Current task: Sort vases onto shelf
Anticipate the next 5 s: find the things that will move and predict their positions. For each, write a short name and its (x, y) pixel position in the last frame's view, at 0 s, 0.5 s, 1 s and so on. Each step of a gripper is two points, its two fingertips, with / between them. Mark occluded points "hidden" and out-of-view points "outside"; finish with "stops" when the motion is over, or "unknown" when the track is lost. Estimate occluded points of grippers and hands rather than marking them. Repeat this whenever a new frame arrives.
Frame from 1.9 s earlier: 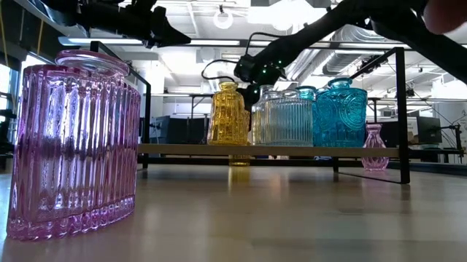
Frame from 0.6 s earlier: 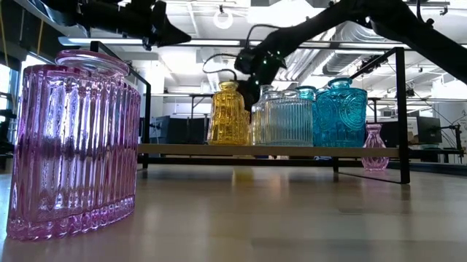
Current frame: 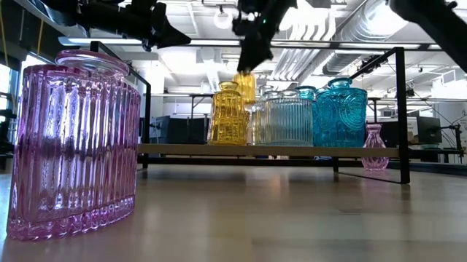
yellow ribbed glass jar: (244, 87) (239, 45) (236, 58) (235, 94) (235, 107) stops
robot's left gripper: (191, 40)/(192, 40) (193, 39)/(193, 39) (194, 40)/(194, 40) (194, 42)/(195, 42) (194, 42)/(194, 42) (195, 41)/(195, 41) (195, 42)/(195, 42) (196, 43)/(196, 43) (194, 21)/(194, 21) outside outside
robot's right gripper: (239, 73)/(243, 75) (238, 20)/(240, 27) (235, 8)/(234, 19) (231, 64)/(231, 71) (230, 82)/(231, 87) (231, 85)/(234, 92) (231, 57)/(233, 67) (302, 21)/(297, 24) outside (318, 6)/(317, 6) (318, 9)/(318, 9)

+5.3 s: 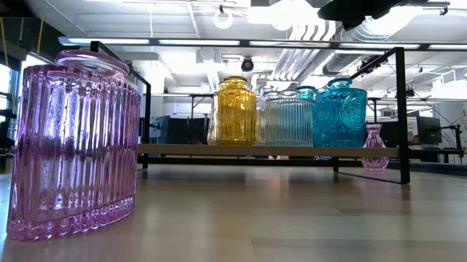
pink ribbed glass bottle: hidden hidden hidden hidden hidden (148, 25) (175, 58) (190, 98) (188, 112) stops
robot's left gripper: outside outside outside outside outside outside (177, 29)/(177, 28) (188, 76)/(188, 75) (188, 93)/(188, 93) stops
robot's right gripper: (319, 14)/(319, 14) (321, 19)/(321, 19) (322, 21)/(322, 21) (322, 22)/(322, 22) (322, 22)/(322, 22) (323, 23)/(323, 23) (324, 25)/(324, 25) (325, 28)/(325, 28) stops

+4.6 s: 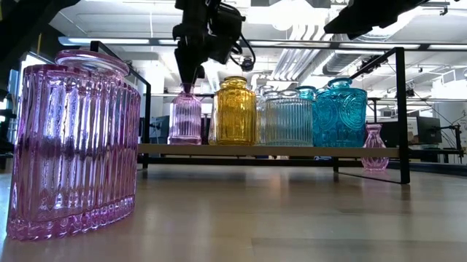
robot's left gripper: (188, 96)/(187, 93) (189, 96)/(188, 93) (191, 96)/(190, 93) (201, 80)/(200, 75) (222, 49)/(222, 49) (207, 19)/(206, 19) outside outside outside stops
robot's right gripper: (327, 29)/(327, 29) (327, 29)/(327, 29) (327, 29)/(327, 29) (327, 30)/(327, 30) (343, 30)/(343, 30) (357, 57)/(357, 57) (369, 86)/(382, 86) (370, 111)/(389, 108) (364, 121)/(383, 118) (361, 128)/(379, 125) (363, 129)/(382, 128)

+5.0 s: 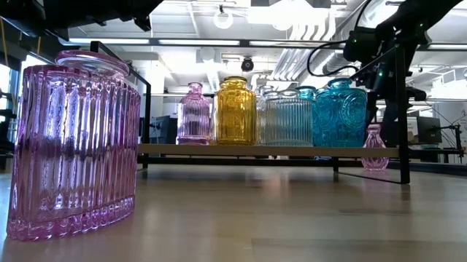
pink bulbous glass vase: (374, 148) (374, 148) (376, 148) (349, 96) (323, 43) (290, 1) (231, 0) (205, 8) (179, 15) (176, 52) (174, 89)
robot's left gripper: outside outside outside outside outside outside outside outside outside (179, 20)/(179, 20) (171, 25)/(171, 25)
robot's right gripper: (363, 129)/(382, 128) (363, 138)/(379, 136) (365, 138)/(373, 136) (373, 98)/(381, 97) (356, 16)/(363, 19) outside outside outside outside (174, 42)/(176, 47) (165, 83)/(168, 85)

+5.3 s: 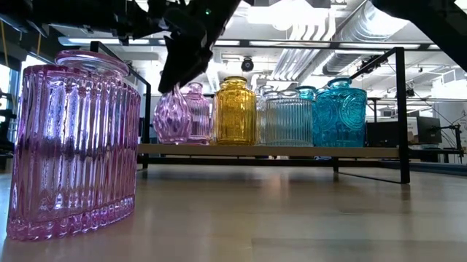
pink bulbous glass vase: (172, 111) (178, 110) (183, 110) (188, 110) stops
robot's right gripper: (164, 89)/(167, 92) (171, 93)/(175, 95) (170, 89)/(175, 92) (177, 40)/(179, 47) (190, 91)/(190, 91) (188, 105)/(188, 105) (190, 105)/(190, 105) (190, 105)/(190, 105) (188, 104)/(188, 104) (213, 40)/(213, 40) (263, 13)/(263, 13)

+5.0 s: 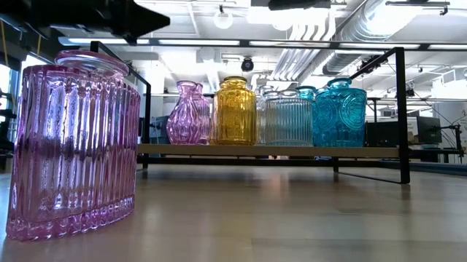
robot's left gripper: (171, 22)/(171, 22) (173, 22)/(173, 21) outside outside outside (140, 19)/(137, 15) outside outside (109, 14)/outside (91, 73)/(3, 65) (79, 78)/(35, 77)
robot's right gripper: (263, 13)/(263, 13) (340, 10)/(340, 10) (359, 26)/(359, 26) (363, 38)/(363, 38) (373, 32)/(373, 32) (370, 49)/(370, 49) (371, 62)/(371, 62) stops

